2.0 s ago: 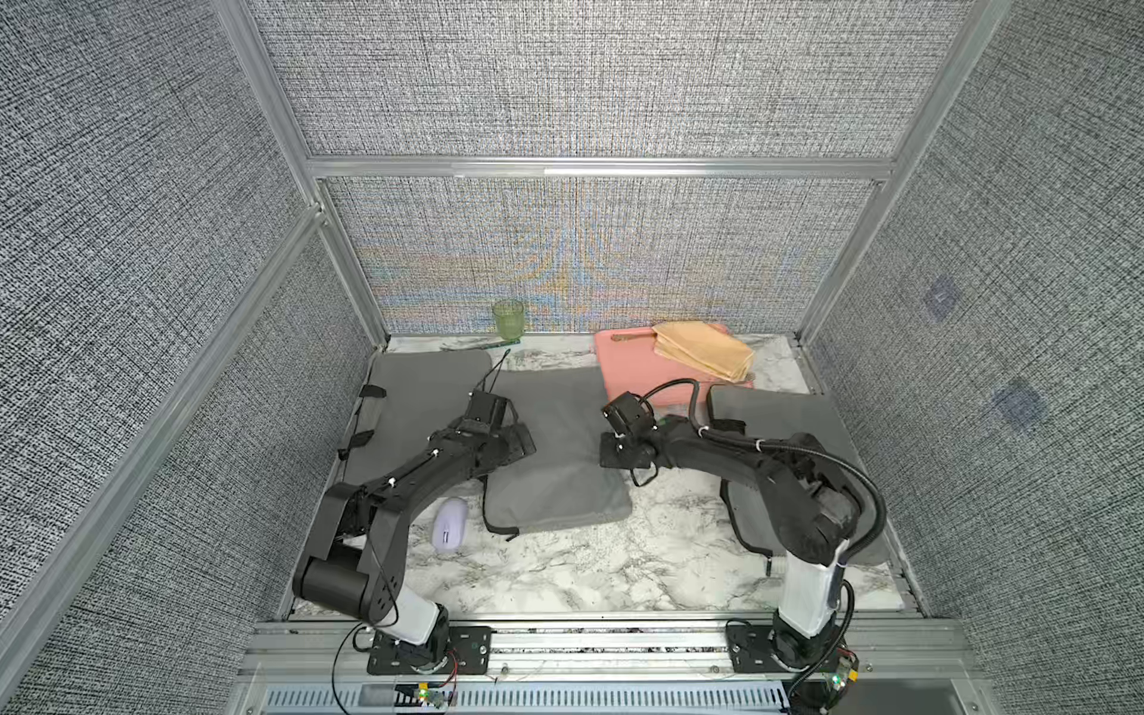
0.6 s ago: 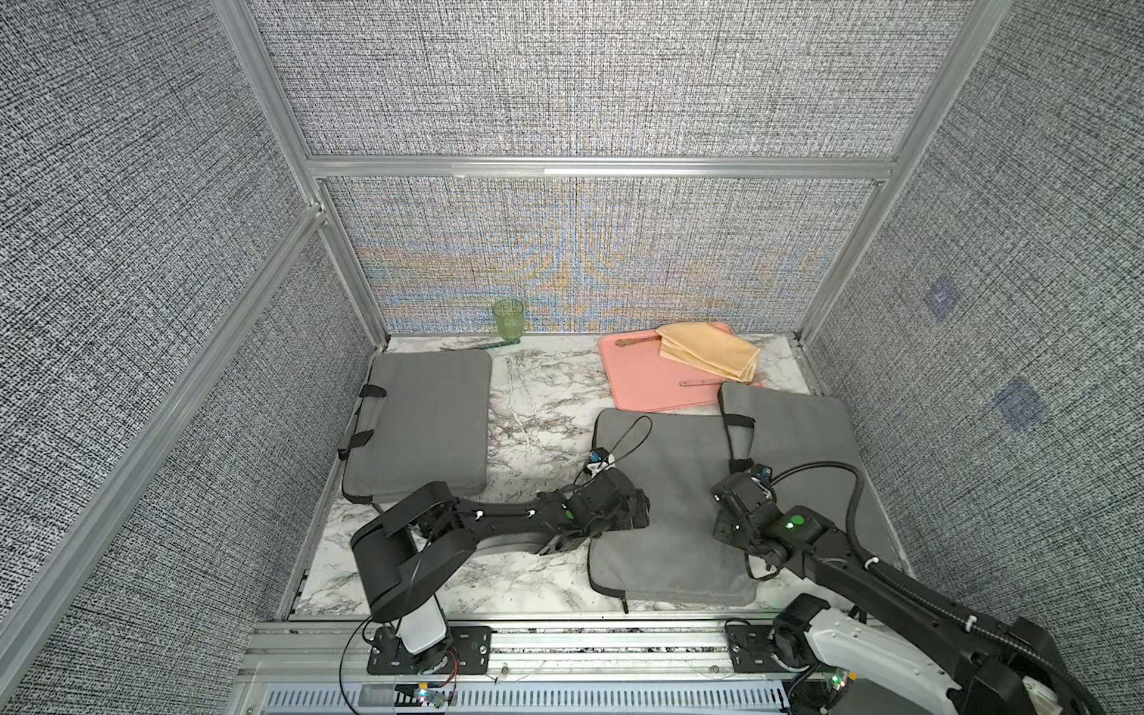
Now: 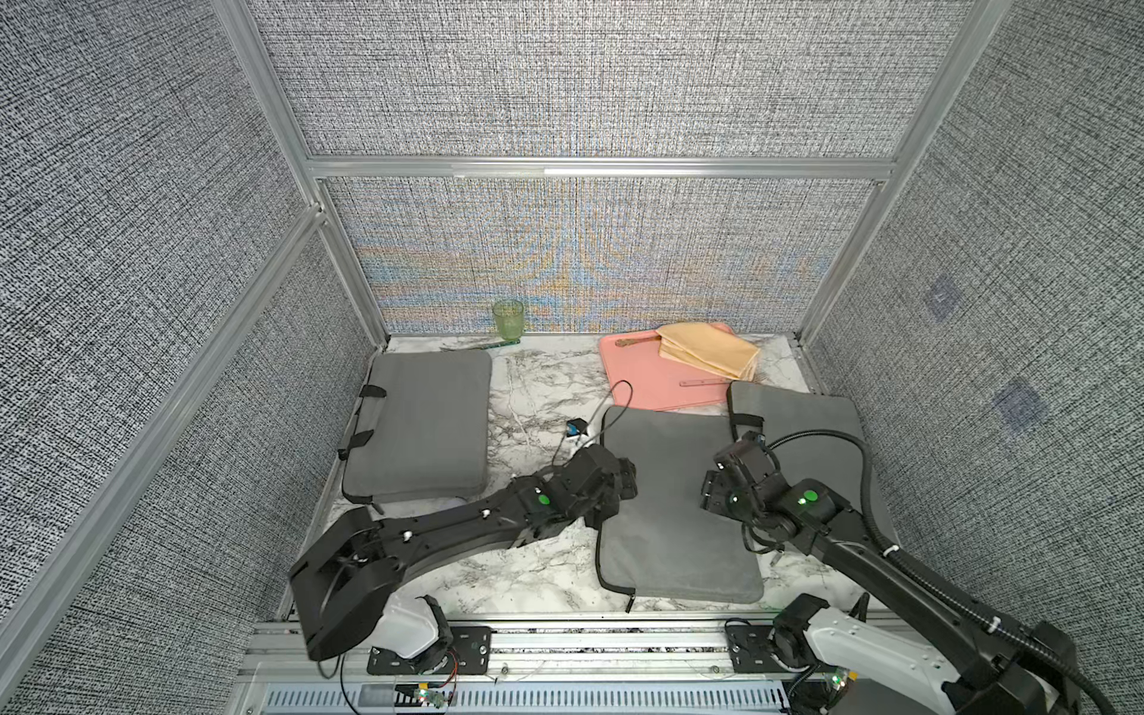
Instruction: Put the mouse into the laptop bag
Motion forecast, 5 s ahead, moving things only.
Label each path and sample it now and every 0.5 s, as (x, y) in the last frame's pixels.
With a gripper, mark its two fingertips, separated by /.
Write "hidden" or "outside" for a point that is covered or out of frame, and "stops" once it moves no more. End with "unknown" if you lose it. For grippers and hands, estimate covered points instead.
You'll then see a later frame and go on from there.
grey laptop bag with handles: (420, 422) (420, 422) (420, 422) (436, 415) (511, 409) (511, 409) (504, 409) (490, 408) (486, 418) (491, 420) (497, 420)
green cup: (509, 320) (509, 320) (509, 320) (509, 320) (509, 320) (509, 320) (498, 321) (474, 322) stops
green-handled knife: (481, 347) (481, 347) (481, 347) (481, 347) hidden hidden hidden hidden (438, 354) stops
robot's left gripper: (589, 476)/(634, 469) (459, 465)/(505, 448) (467, 469)/(502, 462) (497, 448)/(500, 448) (562, 417)/(596, 409) (455, 463)/(497, 438) (460, 464)/(479, 448) (496, 467)/(497, 466) (524, 477)/(525, 476) (455, 449)/(486, 423) (423, 461)/(453, 431)
robot's right gripper: (703, 487)/(739, 498) (624, 485)/(664, 486) (587, 484)/(625, 480) (589, 489)/(626, 486) (592, 495)/(629, 493) (543, 488)/(581, 487) (526, 453)/(559, 460) (541, 428)/(571, 438) (550, 434)/(583, 438) (562, 466)/(581, 462) (557, 489)/(574, 478)

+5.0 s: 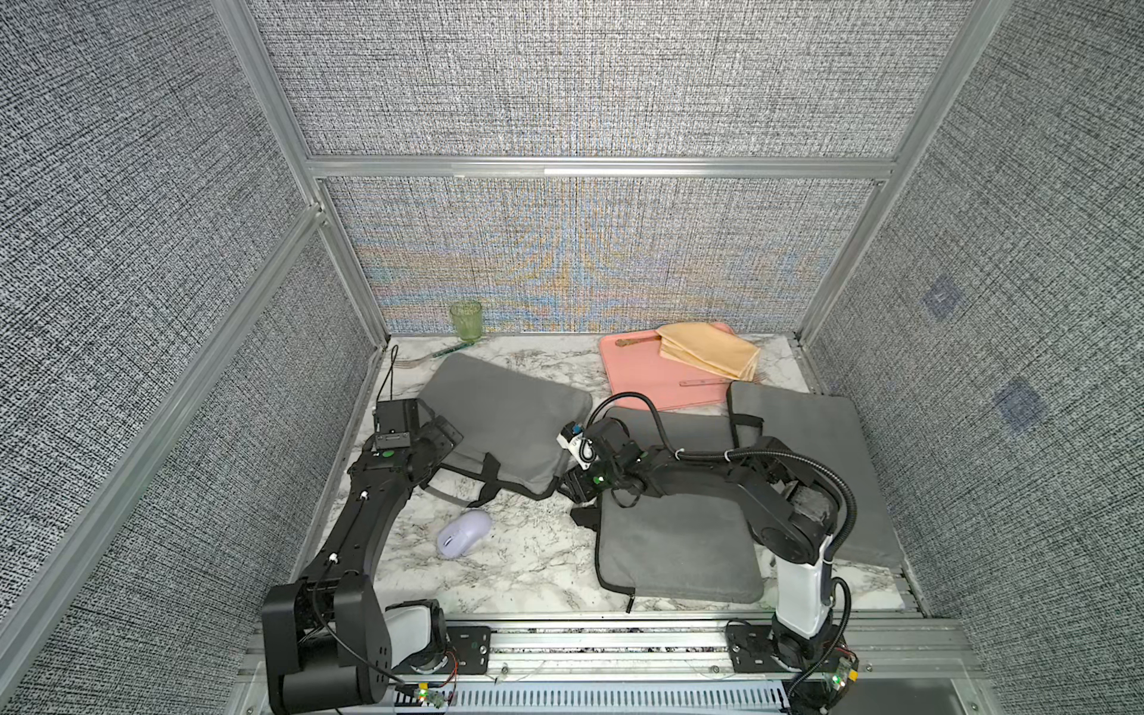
grey laptop bag with handles: (497, 420) (499, 422) (502, 425) (505, 421) (500, 411) (500, 403) (506, 397) (515, 399) (500, 399) (495, 385) (509, 390)
green cup: (467, 322) (467, 322) (467, 322) (467, 322) (467, 322) (467, 322) (467, 322) (467, 322) (459, 321) (429, 320) (429, 320)
robot's left gripper: (423, 461)/(453, 431) (410, 467)/(438, 435) (445, 469)/(460, 444) (454, 455)/(455, 453) (462, 477)/(471, 463) (414, 492)/(438, 453) (434, 457)/(448, 438) (459, 448)/(460, 446) (460, 467)/(467, 457) (457, 487)/(483, 454) (483, 445)/(489, 438)
robot's right gripper: (557, 489)/(574, 478) (564, 487)/(564, 486) (565, 493)/(566, 492) (537, 524)/(537, 524) (539, 490)/(539, 490) (568, 435)/(568, 435) (570, 428)/(570, 428) (515, 465)/(516, 465) (513, 449)/(514, 449) (551, 421)/(551, 421) (558, 431)/(558, 431)

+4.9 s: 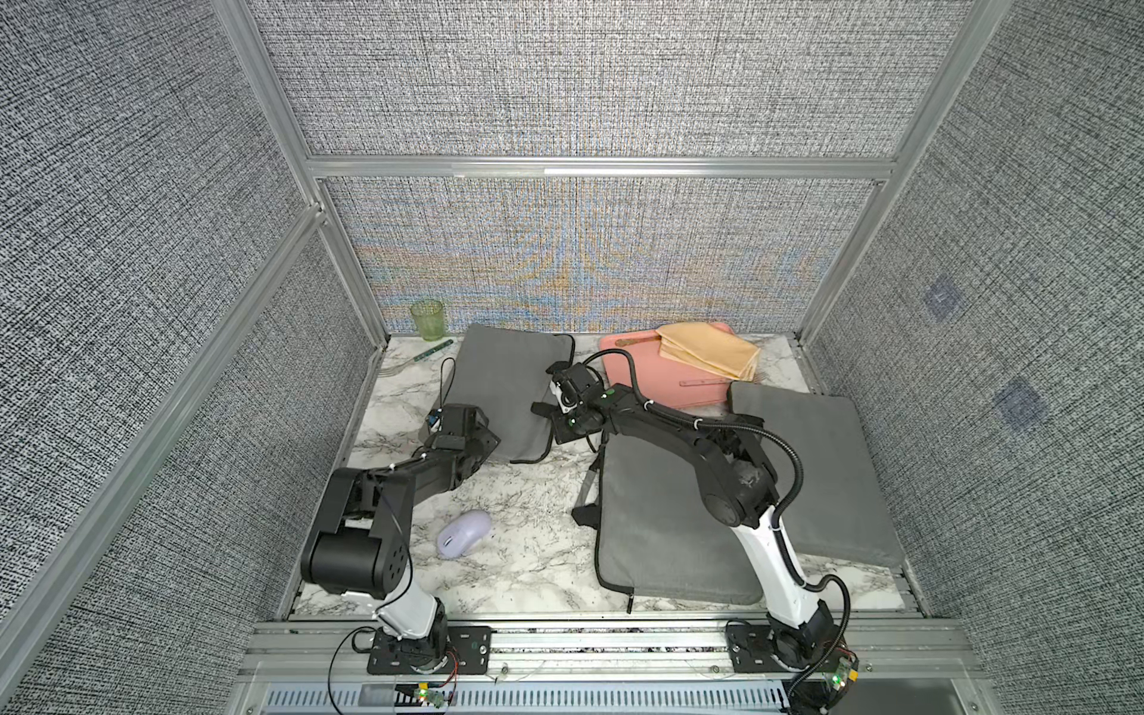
grey laptop bag with handles: (508, 390) (515, 394) (525, 400) (525, 402) (521, 401) (520, 406) (518, 413) stops
robot's left gripper: (475, 454)/(491, 435) (488, 442)/(490, 440) (493, 449)/(495, 447) (485, 470)/(506, 443) (452, 470)/(467, 452) (461, 456)/(463, 454) (459, 465)/(461, 463) (461, 464)/(462, 462) (460, 469)/(461, 467) stops
robot's right gripper: (558, 430)/(559, 430) (554, 465)/(555, 465) (531, 491)/(532, 491) (538, 485)/(538, 485) (528, 491)/(528, 491) (518, 496)/(518, 496) (522, 501)/(523, 501) (524, 500)/(524, 500) (536, 510)/(537, 510) (519, 512)/(520, 512) (535, 508)/(536, 508)

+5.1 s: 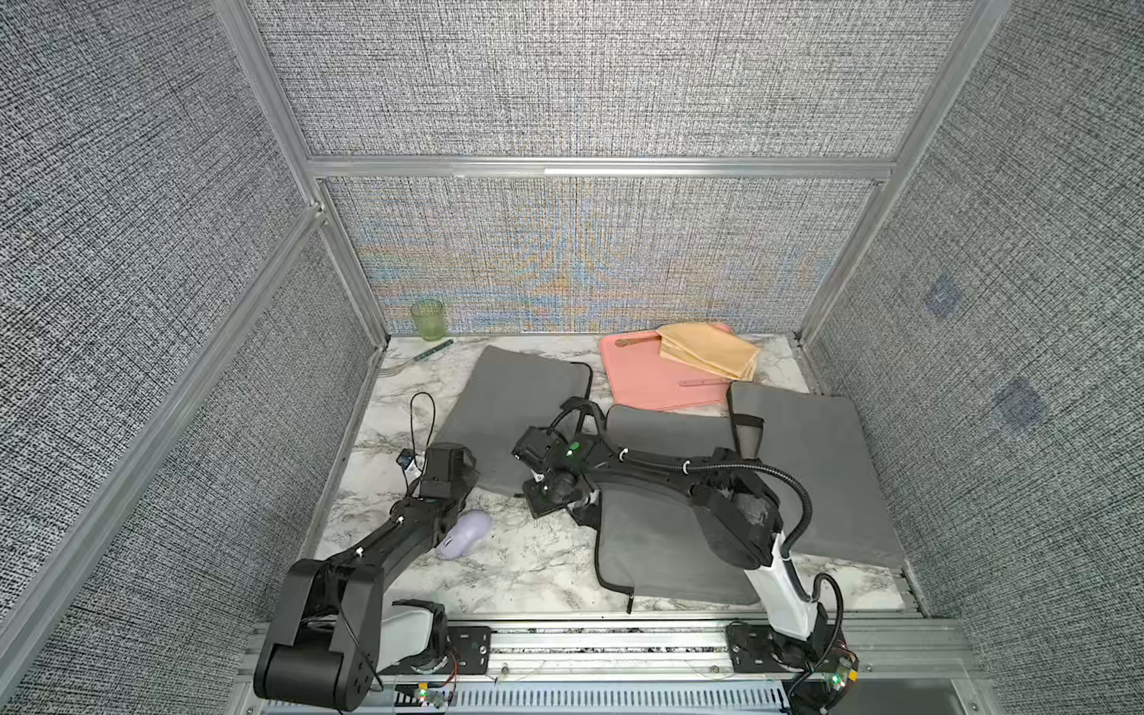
robot's left gripper: (459, 477)/(460, 475) (480, 486)/(481, 484) (479, 487)/(480, 485) (476, 484)/(477, 482) (477, 488)/(478, 486) (475, 483)/(476, 482) (477, 488)/(478, 486) (477, 472)/(478, 471) stops
robot's right gripper: (540, 504)/(541, 504) (559, 479)/(560, 479) (542, 501)/(543, 501) (557, 507)/(565, 504) (538, 511)/(556, 502) (551, 503)/(552, 502) (523, 507)/(524, 506) (541, 519)/(557, 512) (549, 495)/(575, 487) (533, 492)/(557, 483) (542, 493)/(543, 492)

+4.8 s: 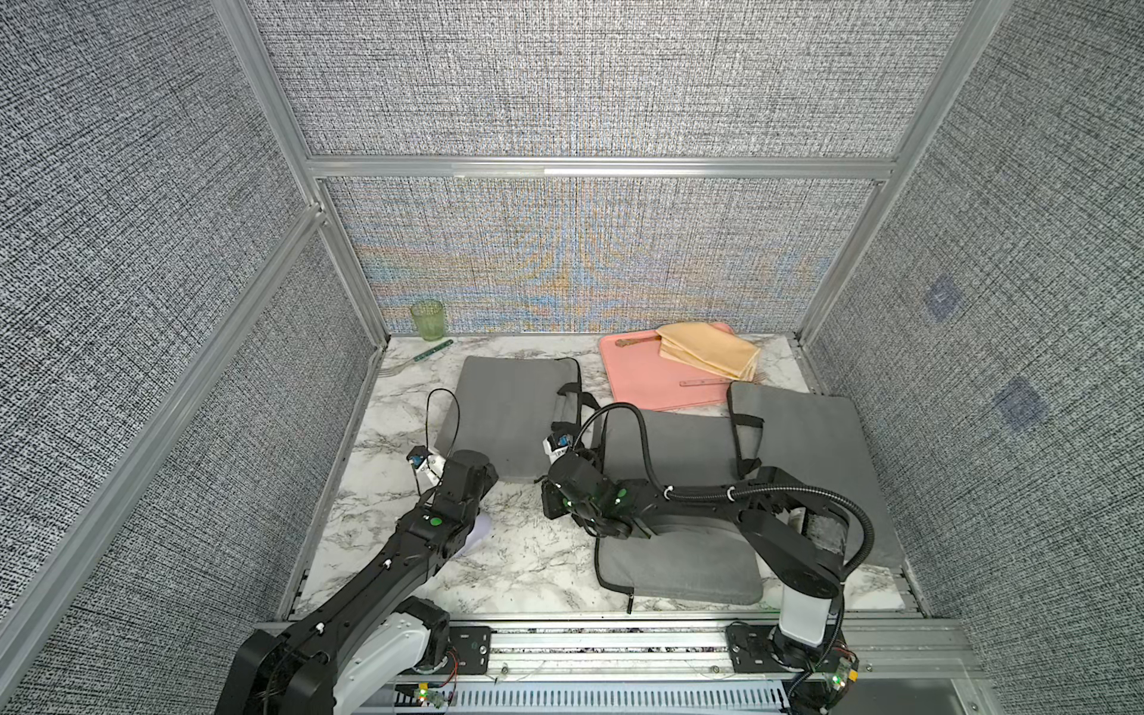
lavender computer mouse: (463, 534) (463, 534) (463, 534) (463, 534) (463, 535) (457, 542) (456, 553) (490, 529) (614, 479) (682, 483) (688, 486)
robot's left gripper: (473, 470)/(474, 468) (470, 471)/(472, 470) (459, 483)/(460, 481) (441, 467)/(466, 438) (392, 495)/(426, 454) (367, 522)/(405, 478) (372, 523)/(410, 479) (385, 508)/(421, 466) (484, 447)/(514, 424) (551, 424)/(585, 420) (553, 434)/(568, 435)
robot's right gripper: (542, 485)/(543, 485) (524, 506)/(525, 506) (519, 525)/(520, 525) (495, 547)/(522, 526) (456, 545)/(479, 506) (453, 562)/(465, 523) (464, 588)/(476, 545) (474, 560)/(485, 537) (597, 471)/(618, 464) (674, 480)/(698, 483) (678, 481)/(702, 485)

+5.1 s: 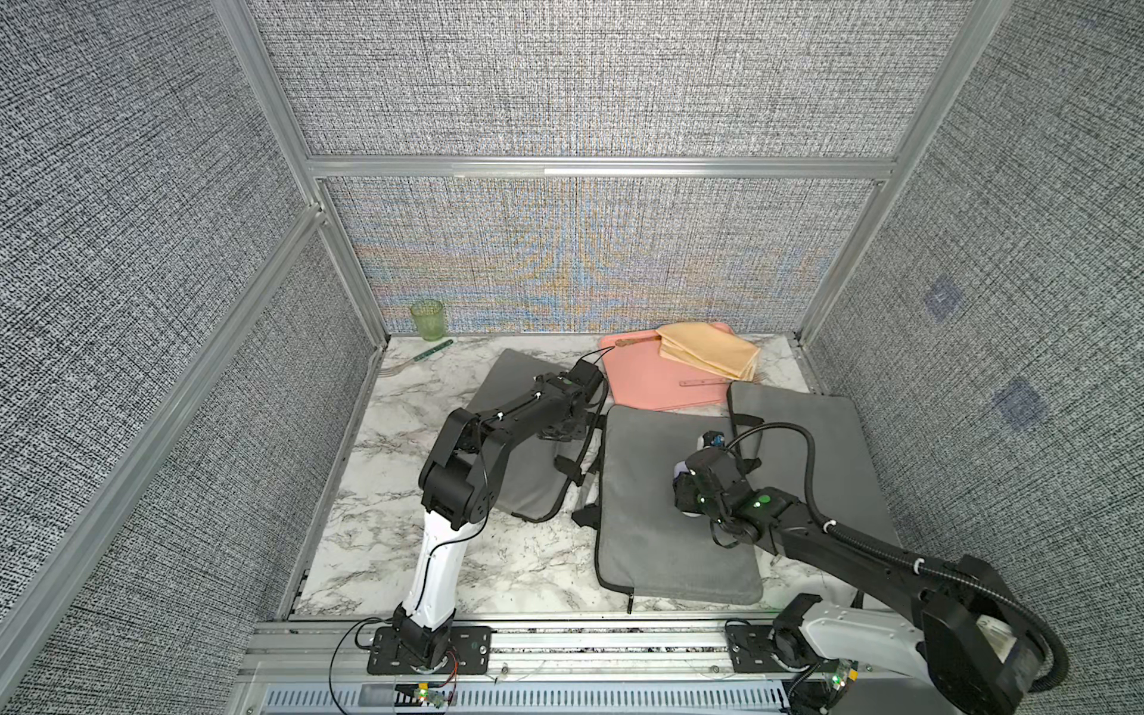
lavender computer mouse: (688, 486) (636, 467) (597, 428) (584, 420) (580, 426) (568, 431) hidden hidden hidden hidden hidden
robot's left gripper: (559, 434)/(561, 435) (561, 404)/(563, 404) (558, 402)/(560, 402) (554, 403)/(555, 402) (551, 407)/(552, 407) (522, 411)/(555, 405) (442, 497)/(482, 469) (443, 508)/(470, 481) (447, 509)/(473, 479) (451, 494)/(469, 472) (454, 489)/(455, 487)
robot's right gripper: (676, 483)/(699, 486) (625, 460)/(645, 464) (570, 408)/(588, 414) (566, 403)/(596, 414) (567, 421)/(590, 429) (568, 420)/(594, 430) (551, 478)/(588, 477) (500, 534)/(534, 523) (530, 501)/(558, 499) (538, 487)/(570, 488) (545, 465)/(574, 468)

